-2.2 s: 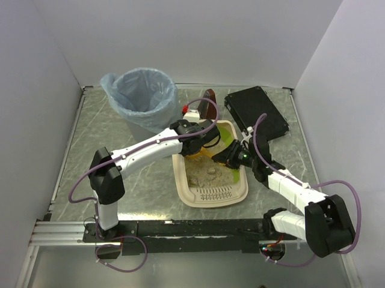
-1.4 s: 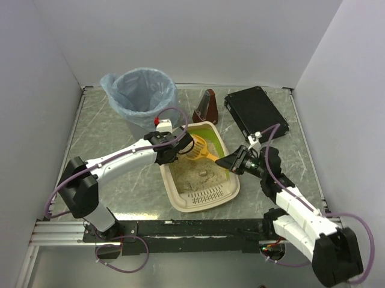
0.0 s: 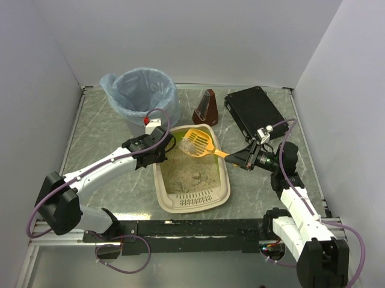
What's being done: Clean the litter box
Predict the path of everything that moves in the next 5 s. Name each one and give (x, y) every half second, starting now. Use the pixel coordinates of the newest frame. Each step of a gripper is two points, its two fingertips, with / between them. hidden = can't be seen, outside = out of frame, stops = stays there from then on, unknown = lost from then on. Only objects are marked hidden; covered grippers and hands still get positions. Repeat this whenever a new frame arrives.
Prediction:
beige and green litter box: (191, 169) (191, 169) (191, 169) (191, 169) (189, 170) (187, 170) (186, 170) (186, 171) (186, 171) (186, 174) (189, 177)
orange slotted litter scoop: (205, 145) (205, 148) (205, 144) (203, 144) (194, 125) (184, 105) (165, 87) (161, 79) (159, 64) (189, 89) (211, 138)
robot's left gripper: (158, 156)/(159, 155) (158, 156)/(159, 155) (158, 156)/(159, 155) (158, 156)/(159, 156) (155, 157)/(157, 157) (151, 159)/(153, 158) (152, 159)/(154, 158) (152, 159)/(154, 158) (152, 159)/(154, 158) (156, 157)/(157, 157) (165, 151)/(167, 151)
robot's right gripper: (225, 157)/(226, 158) (227, 159)/(227, 160) (229, 155)/(229, 156) (226, 155)/(227, 156) (225, 150)/(225, 151) (212, 119)/(213, 121) (177, 84)/(180, 84) (171, 100)/(173, 98) (171, 84)/(174, 80) (221, 109)/(225, 107) (231, 151)/(234, 150)

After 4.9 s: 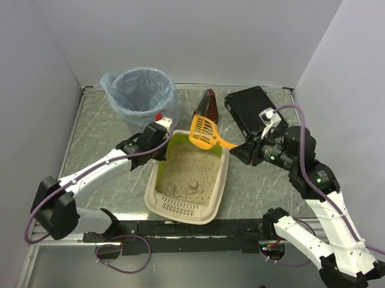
beige and green litter box: (188, 177) (197, 175) (203, 175) (203, 175) (203, 175) (202, 175) (201, 176) (200, 175) (201, 171) (210, 157) (208, 154)
orange slotted litter scoop: (210, 135) (217, 154) (218, 162) (216, 161) (213, 163) (213, 164) (213, 166) (211, 167) (203, 165) (200, 156) (199, 154)
robot's left gripper: (164, 152)/(165, 152) (194, 140)/(195, 141) (203, 112)/(215, 130) (158, 151)/(180, 149) (148, 179)/(165, 171) (155, 184)/(170, 175) (163, 182)/(172, 177) (160, 180)/(168, 175) (159, 167)/(170, 164) (167, 152)/(176, 150) (167, 149)/(175, 147)
robot's right gripper: (230, 149)/(233, 148) (233, 166)/(235, 165) (233, 167)/(236, 167) (230, 167)/(233, 167) (228, 168)/(231, 168) (228, 168)/(231, 168) (228, 168)/(230, 168) (227, 170)/(230, 171) (217, 169)/(220, 170) (210, 162)/(212, 164) (209, 160)/(210, 162)

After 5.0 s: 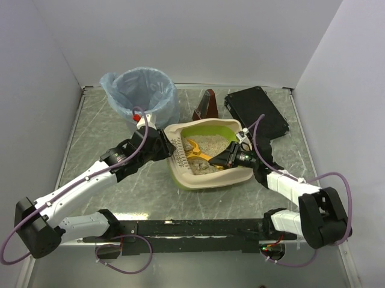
beige and green litter box: (208, 154) (209, 159) (211, 164) (212, 165) (214, 165) stops
orange slotted litter scoop: (199, 154) (203, 152) (208, 150) (209, 150) (210, 151) (211, 151) (214, 151) (217, 151) (221, 150) (223, 148) (219, 134)
robot's left gripper: (167, 149)/(175, 147) (165, 156)/(171, 153) (164, 161)/(170, 158) (166, 163)/(171, 160) (164, 162)/(167, 160) (161, 160)/(161, 160) (156, 164)/(174, 157) (165, 161)/(182, 156) (168, 156)/(185, 152) (168, 156)/(186, 152) (158, 154)/(176, 148)
robot's right gripper: (209, 160)/(210, 162) (222, 155)/(222, 156) (229, 156)/(229, 158) (230, 162)/(231, 163) (229, 160)/(230, 161) (226, 156)/(228, 158) (235, 159)/(237, 160) (242, 163)/(243, 164) (241, 164)/(241, 165) (243, 162)/(243, 163) (242, 151)/(242, 153)

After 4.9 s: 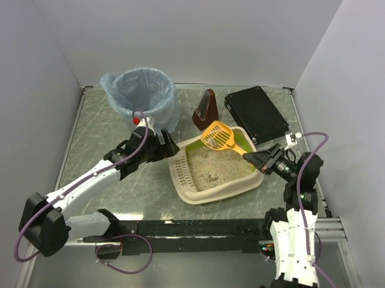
beige and green litter box: (216, 165) (216, 165) (216, 165) (216, 165) (216, 165) (216, 165) (216, 165) (216, 166) (214, 172) (208, 167) (205, 165)
orange slotted litter scoop: (225, 140) (192, 106) (163, 79) (155, 74) (184, 77) (237, 110) (248, 142) (238, 153) (228, 157) (219, 164) (207, 169)
robot's left gripper: (160, 154)/(178, 149) (147, 162)/(164, 154) (143, 169)/(159, 160) (148, 172)/(164, 164) (155, 164)/(171, 159) (186, 130)/(204, 138) (193, 133)/(207, 145) (203, 138)/(207, 143) (194, 151)/(198, 154) (177, 155)/(181, 156) (176, 156)/(180, 157)
robot's right gripper: (243, 154)/(244, 155) (217, 120)/(218, 122) (178, 82)/(180, 84) (161, 93)/(164, 92) (192, 81)/(195, 81) (254, 119)/(257, 120) (260, 156)/(263, 158) (246, 159)/(249, 161) (240, 159)/(243, 160) (228, 166)/(231, 166) (218, 168)/(221, 169)

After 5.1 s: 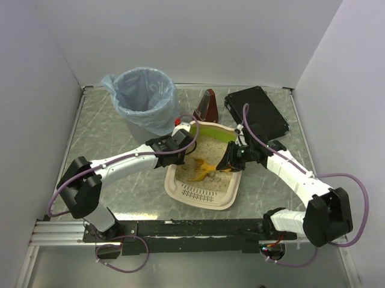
beige and green litter box: (205, 166) (202, 164) (206, 166) (204, 166) (199, 165) (197, 164) (195, 165) stops
orange slotted litter scoop: (205, 169) (196, 165) (200, 161) (206, 155) (213, 146) (212, 144) (210, 144) (209, 146) (211, 148) (212, 149) (208, 147)
robot's left gripper: (176, 157)/(180, 158) (175, 152)/(178, 153) (177, 154)/(181, 155) (175, 158)/(179, 159) (169, 158)/(173, 158) (165, 158)/(169, 158) (165, 160)/(169, 160) (164, 161)/(168, 161) (162, 164)/(168, 164) (158, 155)/(179, 152) (148, 150)/(169, 144)
robot's right gripper: (217, 169)/(220, 170) (209, 166)/(211, 168) (214, 160)/(216, 162) (222, 159)/(223, 160) (232, 153)/(233, 154) (234, 153)/(234, 154) (233, 152)/(233, 153) stops

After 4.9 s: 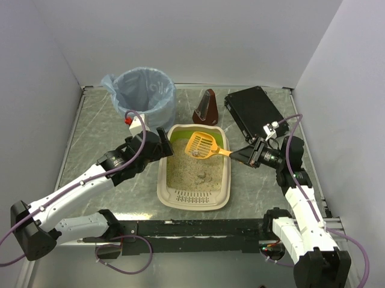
orange slotted litter scoop: (208, 148) (206, 145) (205, 142) (193, 106) (166, 74) (154, 92) (160, 77) (170, 74) (196, 90) (214, 113) (217, 137)
robot's left gripper: (150, 150)/(171, 144) (146, 152)/(166, 145) (145, 156)/(165, 149) (145, 161)/(164, 153) (145, 165)/(164, 158) (147, 167)/(166, 160) (154, 160)/(172, 154) (156, 153)/(175, 150) (163, 153)/(170, 152) (165, 154)/(166, 154) (167, 171)/(180, 166)
robot's right gripper: (230, 154)/(231, 155) (229, 153)/(230, 154) (229, 150)/(229, 151) (218, 112)/(219, 114) (185, 77)/(187, 79) (165, 95)/(168, 94) (171, 83)/(174, 81) (195, 73)/(197, 73) (216, 99)/(218, 99) (233, 122)/(236, 123) (233, 144)/(236, 144)

